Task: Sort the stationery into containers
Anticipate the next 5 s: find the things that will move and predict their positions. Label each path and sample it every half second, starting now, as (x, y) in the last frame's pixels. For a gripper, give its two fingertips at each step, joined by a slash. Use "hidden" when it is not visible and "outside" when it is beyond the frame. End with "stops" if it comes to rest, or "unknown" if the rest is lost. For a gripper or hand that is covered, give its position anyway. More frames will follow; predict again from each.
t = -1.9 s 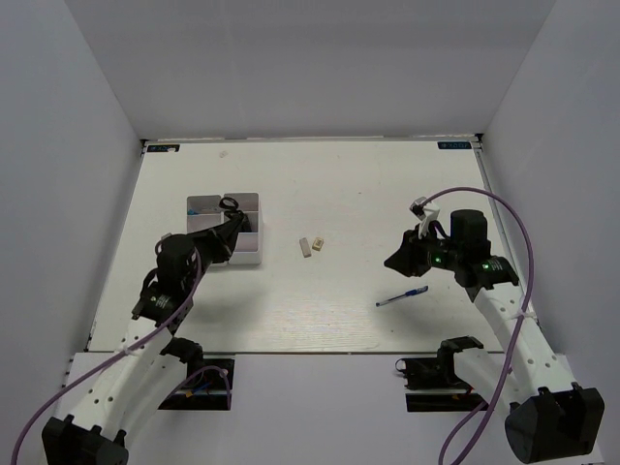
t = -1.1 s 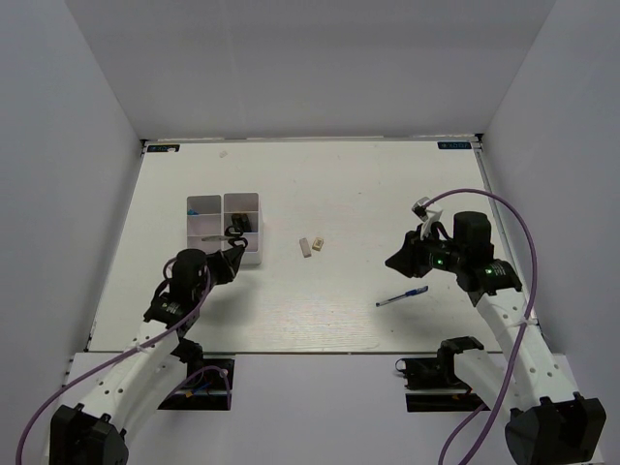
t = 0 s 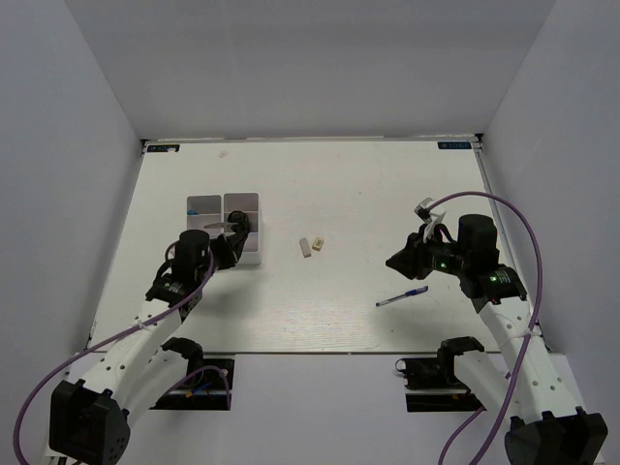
black-handled scissors: (231, 224) (230, 223) (222, 228) (219, 227) (217, 225) (219, 223) hidden hidden hidden (219, 223) (219, 223)
long grey eraser: (305, 247) (305, 247) (305, 247) (305, 247) (305, 247) (305, 247) (305, 247) (305, 247) (305, 247) (295, 256) (235, 254)
robot's left gripper: (244, 234)/(244, 233) (243, 233)/(242, 232) (235, 237)/(234, 236) (232, 237)/(231, 234) (228, 233)/(221, 222) (250, 244)/(253, 236) (288, 247)/(290, 247) (292, 246)/(307, 244) (295, 245)/(308, 243) (295, 251)/(298, 251) (219, 239)/(223, 238)
robot's right gripper: (386, 261)/(391, 257) (386, 261)/(391, 257) (386, 261)/(391, 258) (388, 261)/(393, 258) (391, 260)/(396, 257) (392, 262)/(394, 262) (399, 265)/(404, 264) stops

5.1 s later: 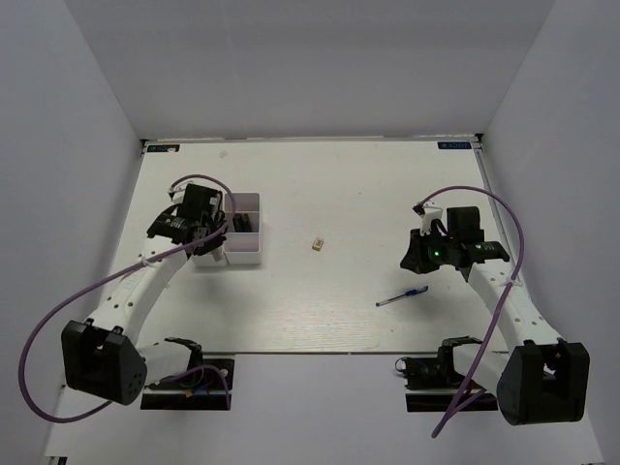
robot's left gripper: (211, 245)/(214, 243) (205, 243)/(208, 241) (198, 239)/(209, 233) (207, 234)/(207, 234) (296, 238)/(316, 243) (319, 229)/(336, 236) (311, 236)/(324, 241) (312, 242)/(318, 244) (300, 249)/(306, 251) (225, 237)/(232, 235) (205, 249)/(211, 247)

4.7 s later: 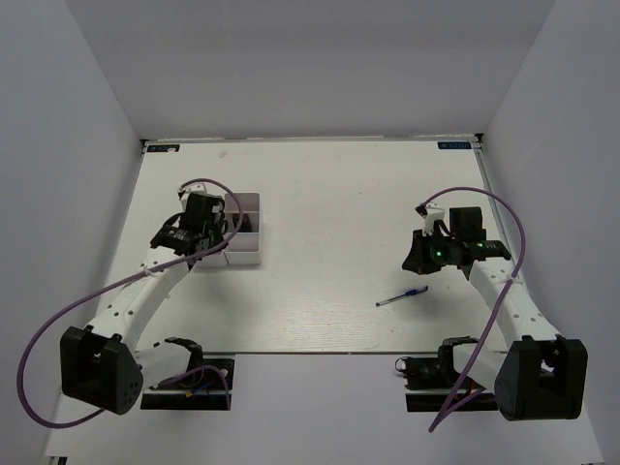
blue and white pen: (402, 296) (402, 296) (402, 296) (402, 296) (402, 296) (401, 295) (331, 248) (283, 230) (258, 233) (235, 235) (238, 234)
robot's left gripper: (211, 244)/(218, 242) (201, 252)/(212, 247) (211, 242)/(211, 242) (210, 267)/(238, 268) (177, 259)/(210, 255) (172, 260)/(206, 255) (163, 263)/(198, 255) (154, 265)/(189, 256) (148, 264)/(183, 254) stops
robot's right gripper: (403, 266)/(403, 266) (400, 266)/(408, 264) (403, 268)/(404, 267) (403, 310)/(401, 295) (395, 307)/(391, 293) (388, 298)/(388, 298) (325, 251)/(325, 251) (247, 224)/(247, 224) (214, 213)/(214, 213) (223, 228)/(223, 228) (226, 226)/(226, 226)

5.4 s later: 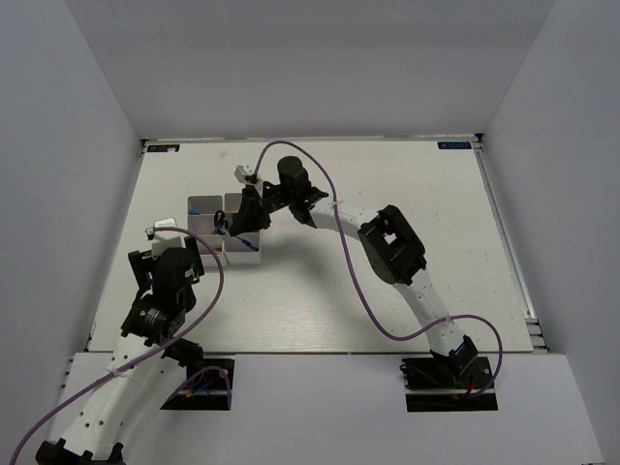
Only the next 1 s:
robot's right gripper: (229, 232)/(229, 232) (235, 241)/(230, 234) (243, 241)/(237, 230)

